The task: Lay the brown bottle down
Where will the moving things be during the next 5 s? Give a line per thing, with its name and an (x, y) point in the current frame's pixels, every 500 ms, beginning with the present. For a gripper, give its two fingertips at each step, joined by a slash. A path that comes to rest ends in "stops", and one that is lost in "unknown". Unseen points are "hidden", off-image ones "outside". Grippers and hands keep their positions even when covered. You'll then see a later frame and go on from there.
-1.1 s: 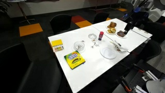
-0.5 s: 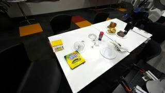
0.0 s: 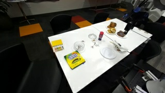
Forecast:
gripper: (131, 29)/(125, 33) (132, 28)/(126, 32) (127, 25)/(122, 28) (126, 24)/(121, 28) (125, 25)/(121, 29) (121, 25)/(117, 29) (116, 25)/(113, 29) (109, 26)/(107, 29) (106, 30)/(104, 33) (105, 31)/(103, 34) (103, 32)/(102, 35)

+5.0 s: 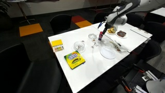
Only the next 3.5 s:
brown bottle with red cap: (101, 36) (104, 37) (108, 38) (110, 39) (110, 41) (109, 39) (107, 37) (105, 38)
gripper: (103, 32)/(102, 35) (103, 33)/(102, 35) (106, 33)/(105, 35) (112, 35)/(111, 37) (111, 38)/(110, 40) (109, 36)/(108, 38) (106, 34)/(105, 36) (105, 32)/(103, 36)

